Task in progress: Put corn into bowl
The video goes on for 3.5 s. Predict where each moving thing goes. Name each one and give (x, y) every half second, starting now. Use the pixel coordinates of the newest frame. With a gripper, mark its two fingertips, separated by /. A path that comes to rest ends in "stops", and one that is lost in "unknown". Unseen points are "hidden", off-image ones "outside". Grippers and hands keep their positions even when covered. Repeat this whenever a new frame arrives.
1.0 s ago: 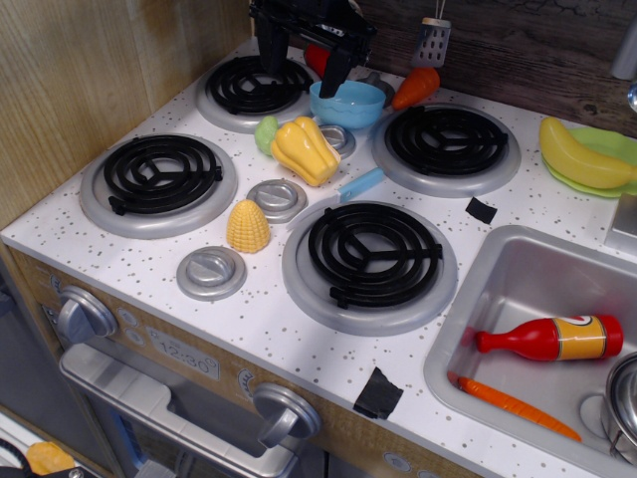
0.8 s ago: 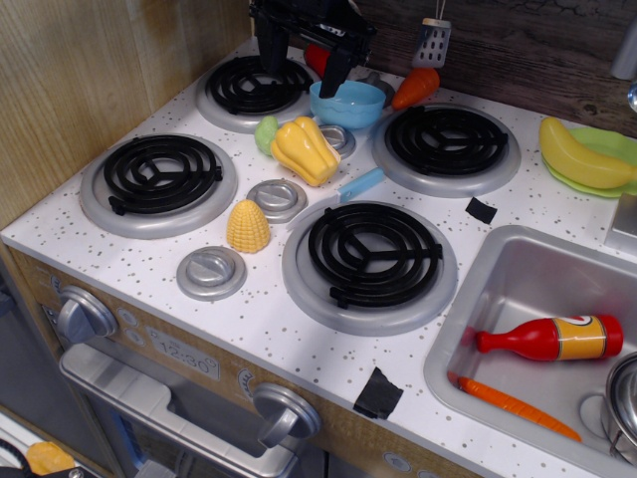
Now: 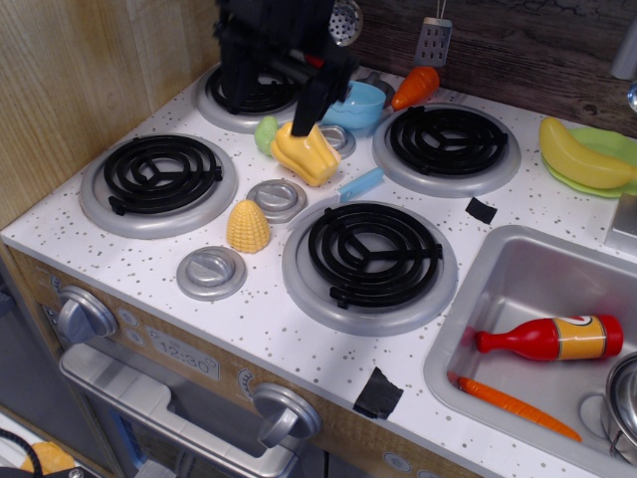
yellow toy corn: (248, 227) (248, 227) (248, 227) (243, 218) (239, 178) (280, 96) (320, 66) (346, 86)
black robot gripper: (236, 108)/(300, 134) (215, 157)/(275, 184) (207, 201)/(264, 223) (214, 215)/(263, 234) (214, 179)/(260, 191) (255, 98)/(300, 111) (300, 67)/(337, 79) (311, 75)/(356, 91)

